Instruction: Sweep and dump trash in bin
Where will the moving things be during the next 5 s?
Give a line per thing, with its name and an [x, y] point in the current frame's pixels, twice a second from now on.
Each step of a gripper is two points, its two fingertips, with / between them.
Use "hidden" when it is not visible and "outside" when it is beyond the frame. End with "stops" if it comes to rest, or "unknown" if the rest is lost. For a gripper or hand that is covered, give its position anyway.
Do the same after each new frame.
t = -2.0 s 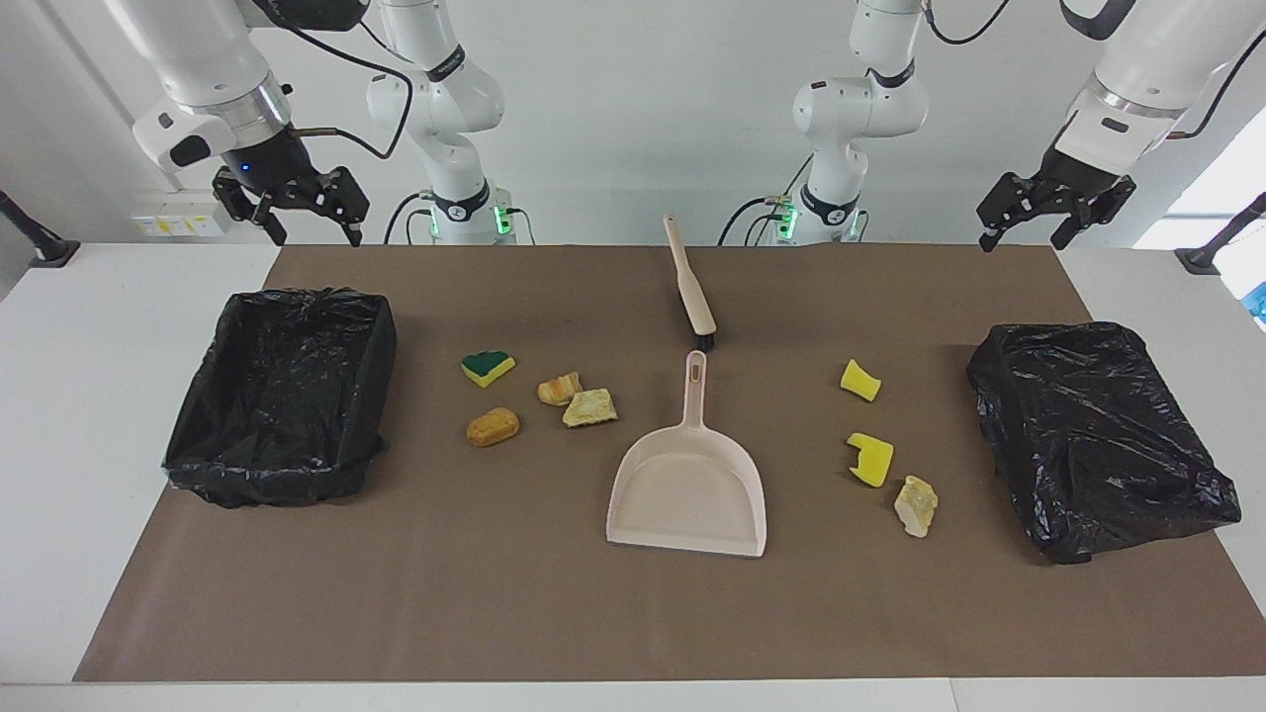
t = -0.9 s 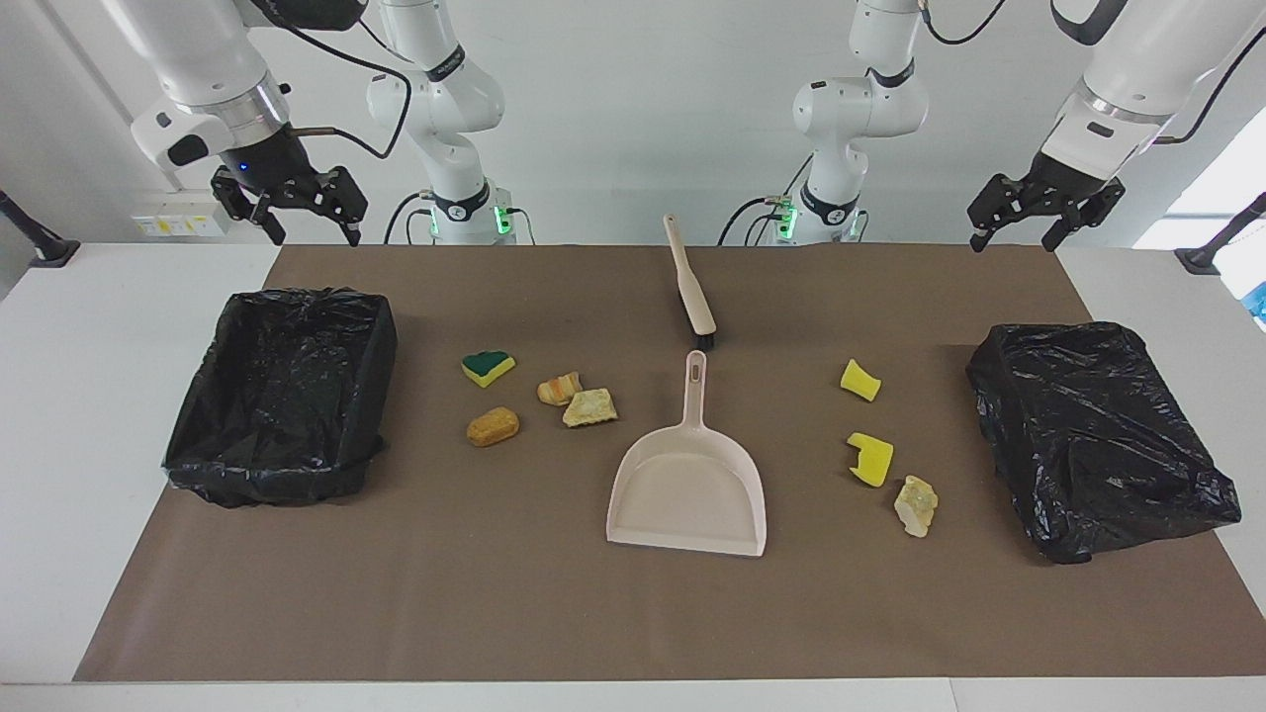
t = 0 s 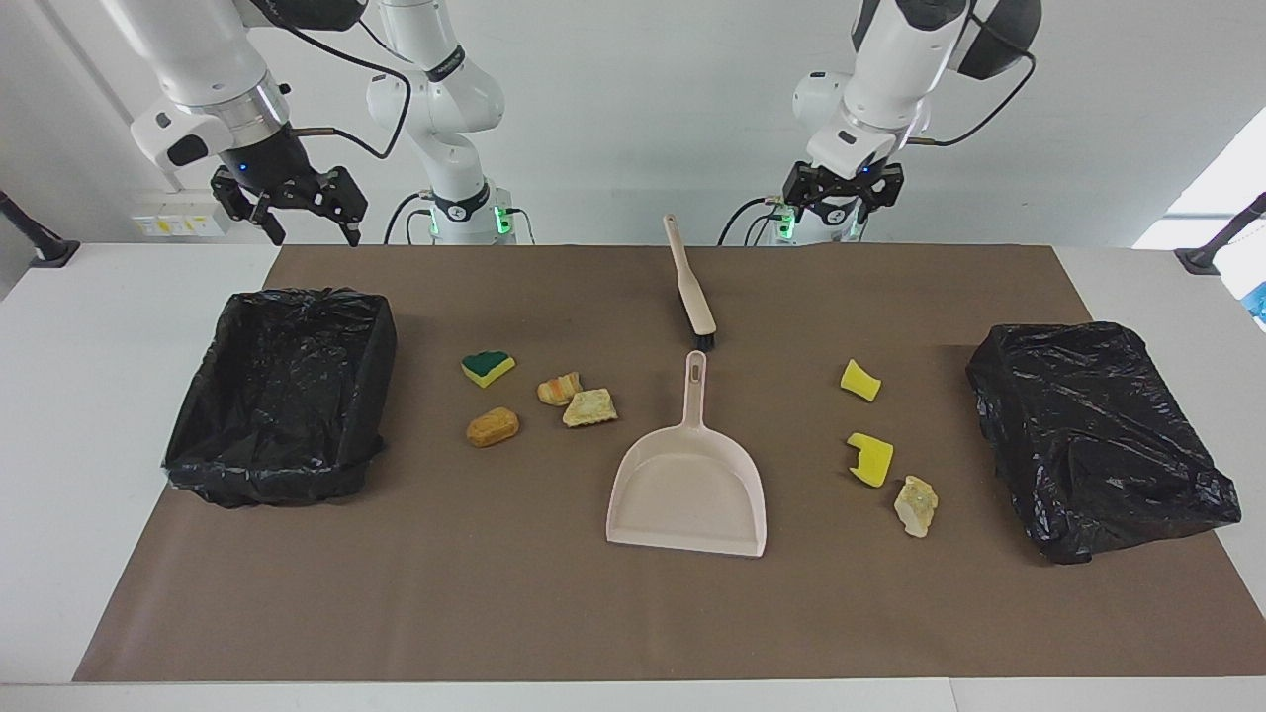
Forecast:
beige hand brush: [690, 289] [690, 289] [690, 289] [693, 290] [695, 292] [703, 296] [749, 317] [860, 367] [941, 408] [962, 458] [938, 451]
torn croissant half: [916, 506] [916, 506] [916, 506] [916, 506] [916, 506] [916, 506] [916, 506] [916, 506] [916, 506] [916, 506] [896, 491]
robot's left gripper: [802, 219]/[861, 220] [710, 237]/[761, 231] [665, 246]/[711, 240] [650, 254]/[694, 247] [662, 253]/[686, 250] [687, 254]/[699, 252] [729, 272]/[743, 270] [845, 312]/[861, 312] [941, 352]/[958, 354] [964, 404]/[982, 407] [953, 398]/[970, 402]
robot's right gripper: [284, 241]/[354, 242] [284, 241]/[354, 242] [284, 241]/[354, 242] [284, 241]/[354, 242] [294, 241]/[364, 241] [297, 242]/[367, 241] [365, 300]/[434, 300] [521, 354]/[584, 360] [632, 372]/[688, 383] [659, 385]/[712, 393] [679, 391]/[698, 394]

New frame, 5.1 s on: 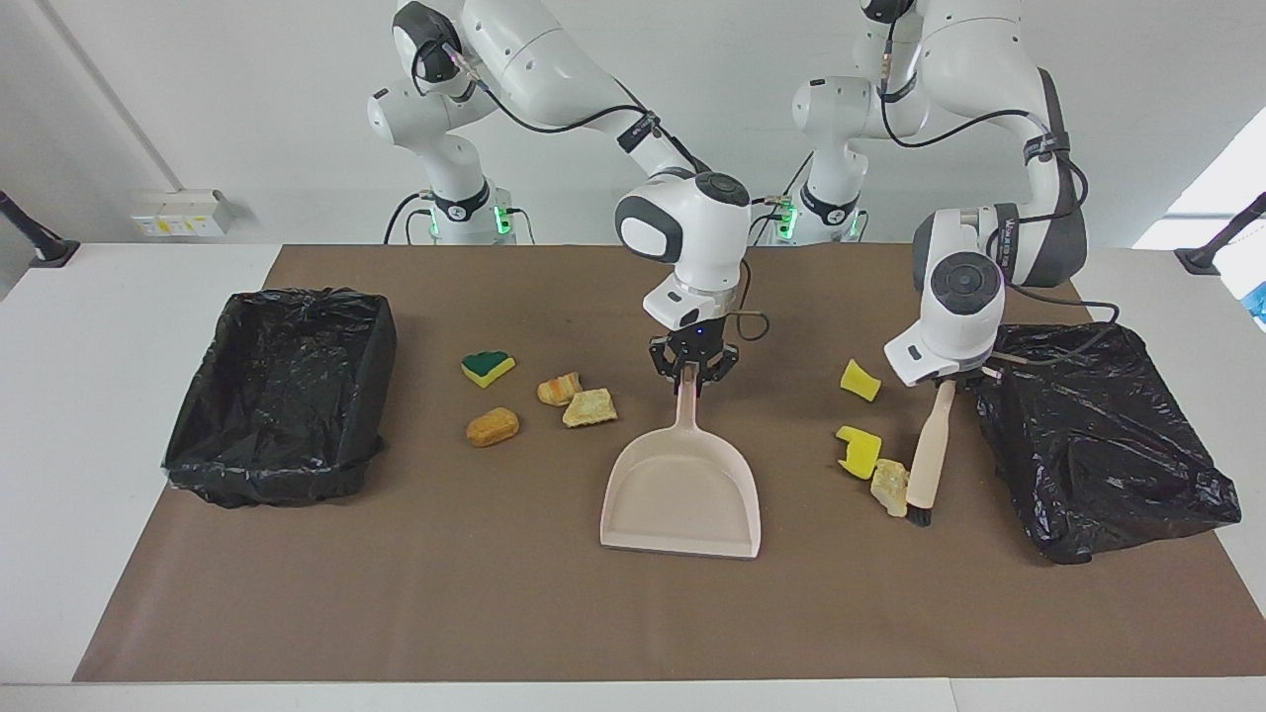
beige hand brush: [930, 447] [875, 409] [908, 392] [920, 378] [902, 358] [843, 371] [782, 368] [728, 370] [778, 390] [834, 417] [822, 417]
pale pink dustpan: [680, 479] [676, 484] [673, 483] [671, 469] [658, 421] [644, 393] [649, 397] [666, 398] stops
small yellow sponge piece: [861, 380] [846, 373] [843, 372] [843, 372] [841, 372] [823, 370] [759, 362] [739, 374] [738, 383] stops
large yellow sponge piece: [858, 451] [809, 416] [799, 409] [799, 409] [799, 409] [791, 408] [750, 402] [681, 395] [661, 394] stops
torn croissant half: [890, 487] [838, 450] [831, 445] [831, 445] [831, 445] [825, 446] [796, 451] [793, 447] [793, 447] [793, 447] [780, 435]
robot's left gripper: [942, 385]/[958, 389] [882, 345]/[897, 349] [912, 335]/[928, 338] [901, 322]/[917, 321] [873, 306]/[887, 302] [823, 327]/[837, 325] [764, 325]/[778, 324] [707, 317]/[721, 319] [739, 331]/[753, 331] [829, 361]/[845, 362] [829, 376]/[844, 379]
robot's right gripper: [677, 393]/[696, 395] [663, 399]/[692, 402] [664, 404]/[682, 405] [635, 389]/[652, 385] [587, 369]/[598, 356] [572, 376]/[574, 361] [577, 387]/[579, 371] [596, 389]/[598, 374] stops

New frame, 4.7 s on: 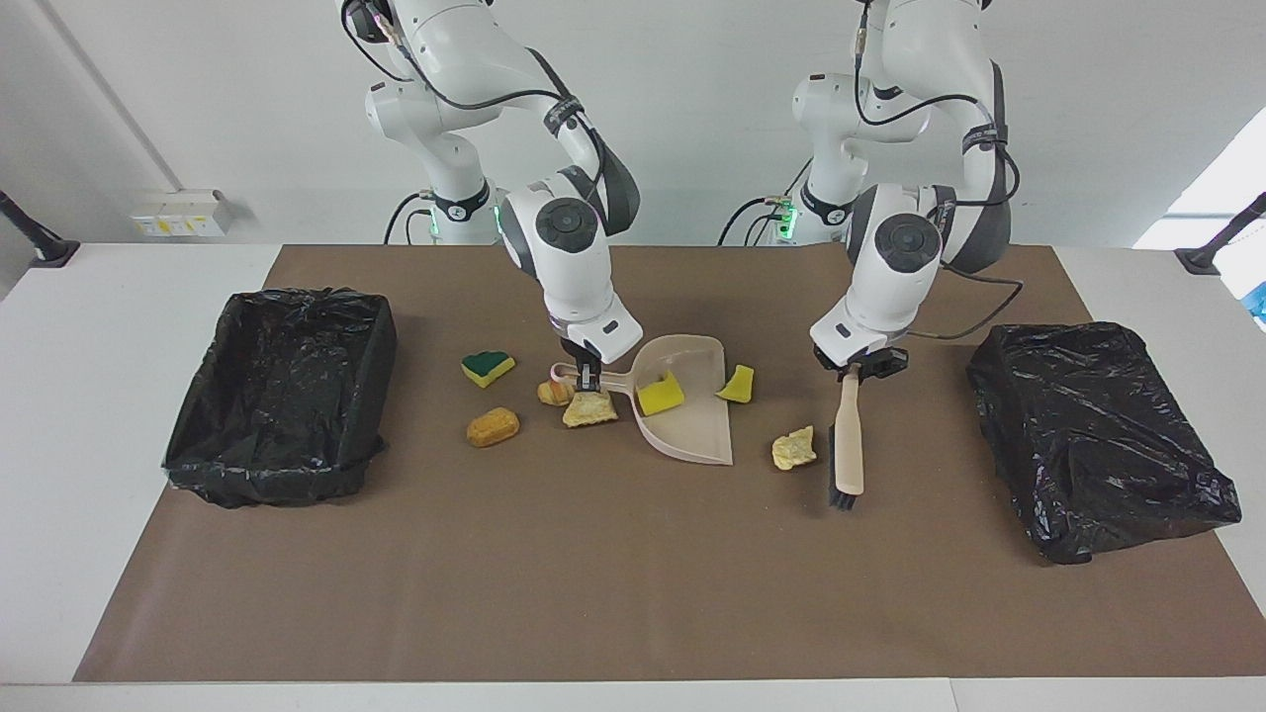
beige hand brush: [847, 431] [800, 405] [757, 380] [731, 374] [732, 375] [783, 376] [831, 370] [787, 356] [720, 341] [703, 333] [699, 329]
pale pink dustpan: [667, 396] [665, 396] [665, 396] [665, 396] [664, 396] [657, 399] [627, 403] [557, 400] [446, 387] [304, 369] [225, 352]
small yellow sponge piece: [736, 386] [736, 386] [713, 372] [693, 369] [685, 371] [688, 375] [666, 379] [601, 373] [495, 358] [363, 341] [289, 332]
large yellow sponge piece: [659, 394] [657, 394] [657, 394] [656, 395] [654, 396] [648, 398] [619, 402] [549, 400] [439, 390] [300, 368] [225, 353]
torn croissant half: [793, 447] [767, 424] [730, 405] [703, 401] [690, 402] [688, 406] [660, 412] [594, 409] [487, 395] [351, 377] [277, 369]
robot's left gripper: [842, 378]/[857, 381] [798, 349]/[813, 352] [731, 316]/[745, 315] [701, 317]/[714, 317] [707, 319]/[721, 319] [753, 325]/[767, 324] [811, 314]/[827, 314] [775, 301]/[790, 302] [700, 291]/[714, 291] [691, 288]/[704, 288] [682, 288]/[696, 287]
robot's right gripper: [593, 391]/[595, 376] [592, 392]/[592, 377] [591, 393]/[592, 377] [591, 393]/[592, 377] [590, 393]/[591, 378] [588, 394]/[589, 378] [549, 395]/[551, 379] [475, 401]/[478, 384] [347, 393]/[351, 374] [192, 363]/[199, 344] [93, 331]/[102, 312]

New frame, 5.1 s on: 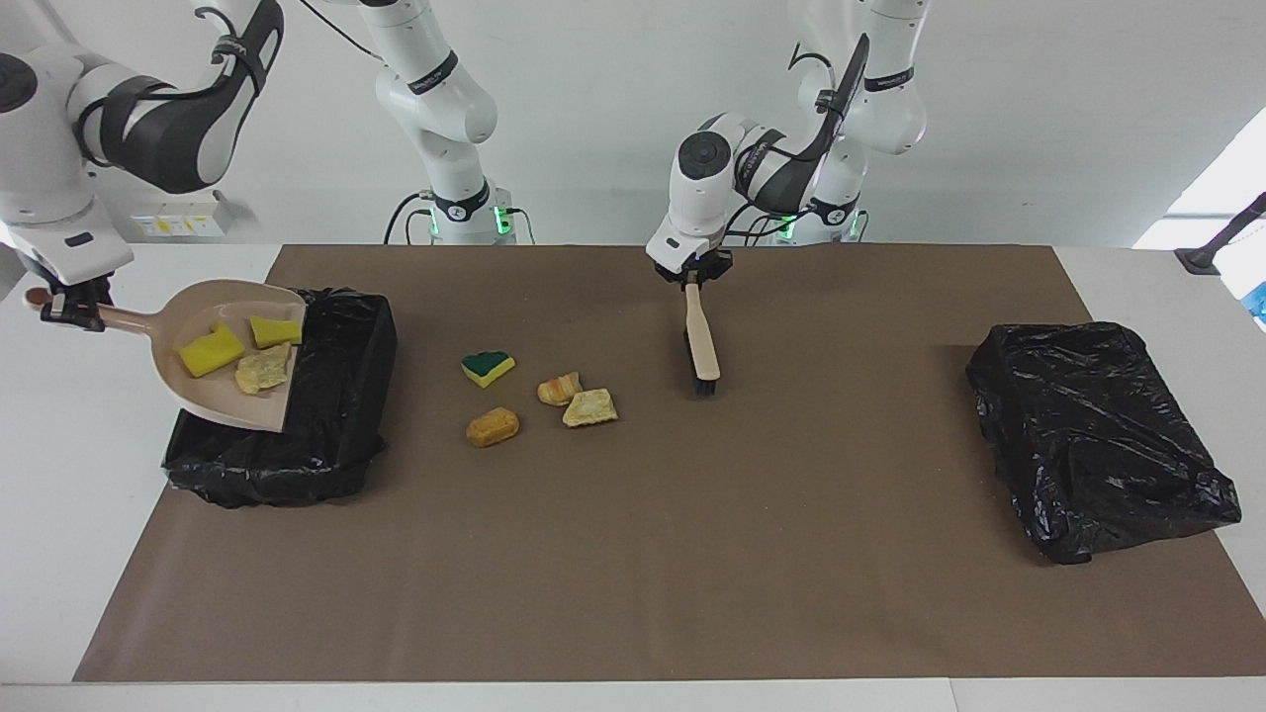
pale pink dustpan: [210, 348] [178, 328] [167, 324] [156, 323] [241, 345] [360, 383] [492, 423] [589, 448] [676, 475] [698, 494] [698, 494]
large yellow sponge piece: [212, 350] [226, 347] [233, 348] [252, 392] hidden [249, 400] stops
torn croissant half: [263, 368] [307, 383] [322, 389] [322, 390] hidden hidden [322, 390] stops
robot's left gripper: [682, 288]/[695, 288] [682, 289]/[695, 288] [670, 293]/[713, 289] [726, 332]/[774, 323] [841, 339]/[893, 334] [912, 317]/[969, 316] [949, 265]/[1012, 264] [959, 235]/[1026, 235] [977, 236]/[1043, 235] [977, 235]/[1043, 236] [981, 245]/[1049, 245]
robot's right gripper: [93, 328]/[101, 309] [76, 298]/[83, 279] [56, 286]/[63, 267] [50, 282]/[56, 262] [124, 302]/[133, 284] [261, 326]/[277, 311] [418, 340]/[437, 330] [559, 363]/[579, 360] [674, 390]/[693, 390] [683, 411]/[714, 411] [683, 346]/[739, 348]

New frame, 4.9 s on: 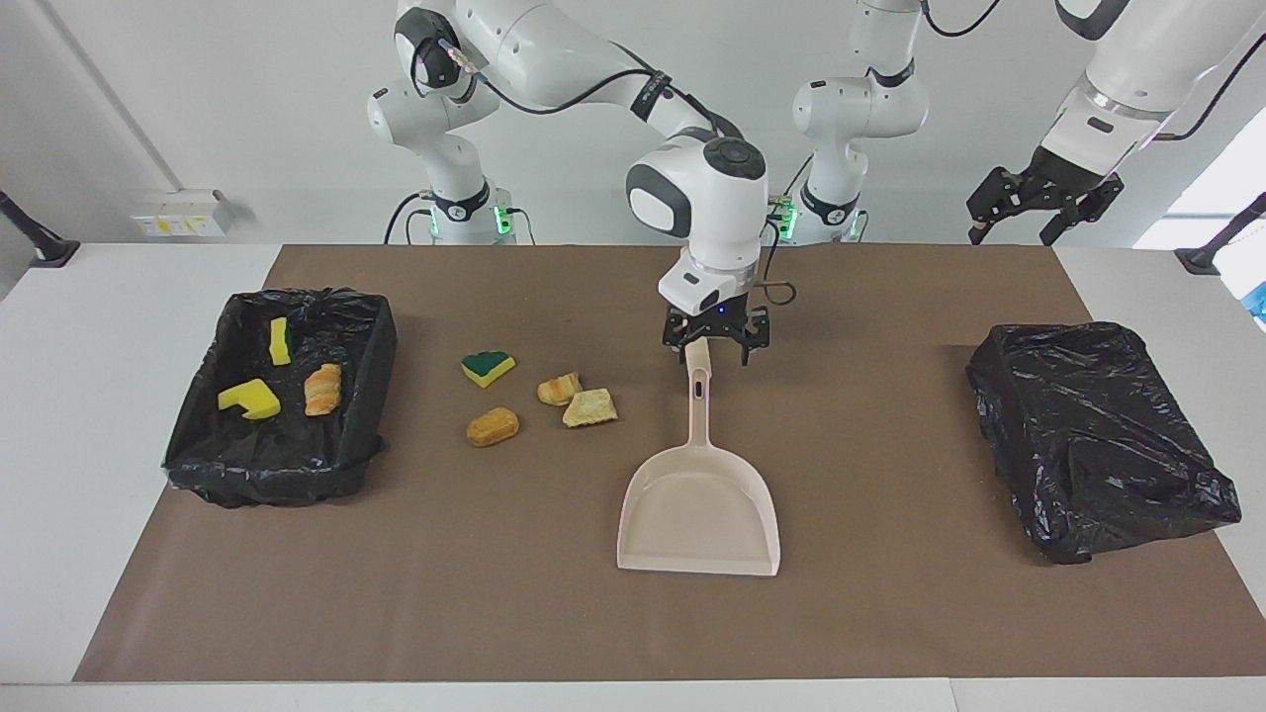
beige hand brush: [694, 328] [694, 328] [694, 328] [694, 328] [693, 327] [670, 322] [591, 315] [490, 320] [434, 312] [437, 328] [485, 345]
pale pink dustpan: [698, 494] [698, 494] [698, 494] [698, 494] [698, 494] [698, 494] [698, 494] [698, 494] [698, 494] [698, 494] [669, 496]
green and yellow sponge piece: [487, 368] [487, 368] [487, 368] [487, 368] [487, 368] [487, 368] [487, 368] [487, 368] [487, 368] [487, 368] [520, 364]
robot's left gripper: [979, 239]/[1045, 239] [982, 281]/[1051, 282] [973, 325]/[1043, 327] [961, 328]/[1032, 331] [961, 328]/[1032, 331] [961, 328]/[1032, 332] [867, 354]/[936, 360] [724, 393]/[786, 403] [680, 389]/[736, 401] [658, 392]/[711, 402] [676, 400]/[696, 405]
robot's right gripper: [684, 362]/[741, 364] [674, 301]/[727, 304] [667, 273]/[715, 274] [671, 280]/[704, 280] [676, 284]/[701, 285] [673, 282]/[686, 282] [595, 251]/[610, 252] [479, 259]/[495, 260] [425, 251]/[439, 252] [437, 275]/[451, 276] [494, 294]/[507, 295]

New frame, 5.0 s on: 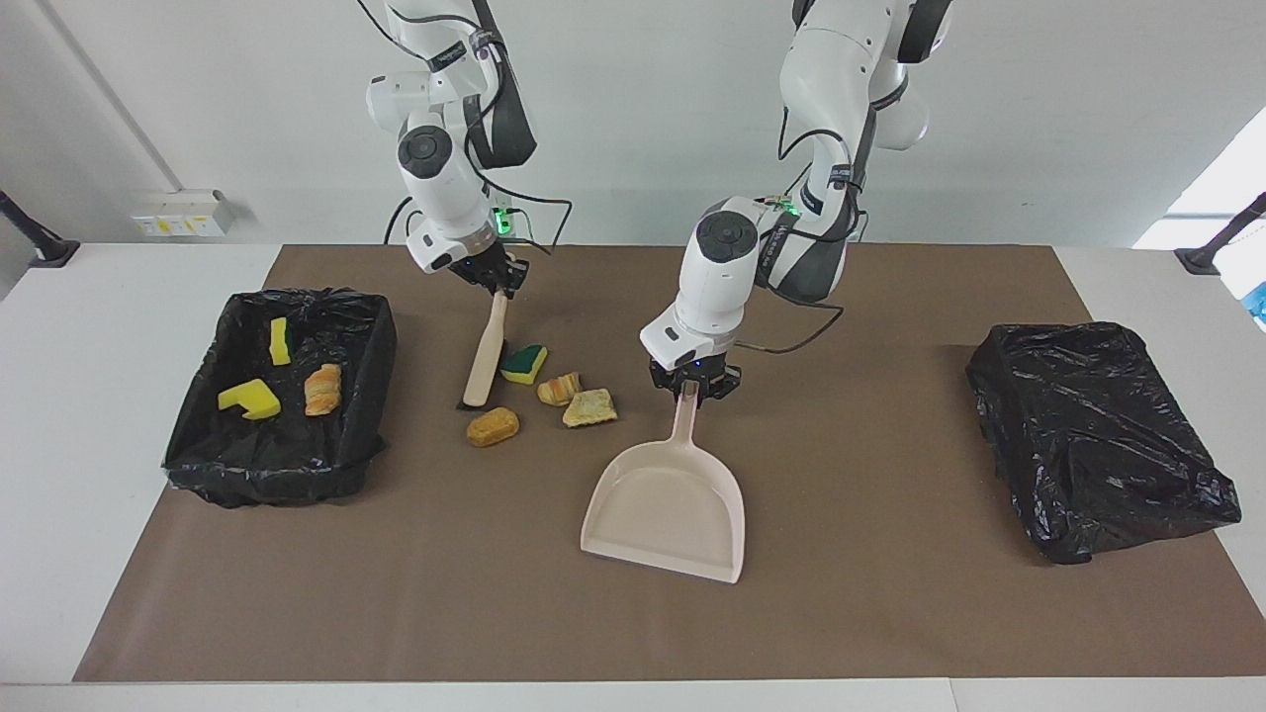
beige hand brush: [489, 346] [483, 350] [472, 355] [443, 382] [505, 383] [516, 380] [517, 364] [529, 349] [554, 352] [573, 360] [574, 353]
pale pink dustpan: [667, 496] [716, 496] [768, 493] [802, 421] [788, 417] [755, 409] [744, 409] [744, 409] [744, 409] [736, 408] [716, 398]
green and yellow sponge piece: [522, 364] [537, 361] [552, 358] [552, 358] [552, 358] [555, 356] [556, 356] [560, 354] [584, 358] [606, 366] [609, 368]
brown bread roll: [493, 425] [493, 425] [493, 425] [500, 424] [546, 417] [569, 419] [576, 419] [576, 419] [576, 419] [587, 427] [589, 429]
small striped croissant piece: [560, 388] [561, 389] [562, 390] [562, 389] [562, 388] [568, 388] [570, 388] [570, 388] [580, 391] [596, 398] [599, 400]
pale bread chunk: [589, 407] [589, 407] [589, 407] [590, 407] [595, 408] [611, 411] [615, 411] [615, 411] [615, 411] [626, 419] [629, 421]
robot's left gripper: [677, 401]/[697, 405] [724, 403]/[743, 408] [806, 394]/[825, 403] [871, 341]/[885, 354] [862, 358]/[873, 371] [822, 354]/[832, 367] [816, 349]/[836, 376] [810, 345]/[841, 383] [799, 354]/[826, 388] [802, 367]/[812, 380] [779, 361]/[787, 374]
robot's right gripper: [500, 294]/[513, 295] [537, 286]/[551, 286] [467, 297]/[482, 297] [426, 327]/[441, 325] [491, 333]/[505, 329] [505, 326]/[519, 322] [514, 310]/[527, 310] [539, 291]/[552, 292] [568, 300]/[581, 302] [591, 310]/[604, 313] [588, 299]/[601, 301]

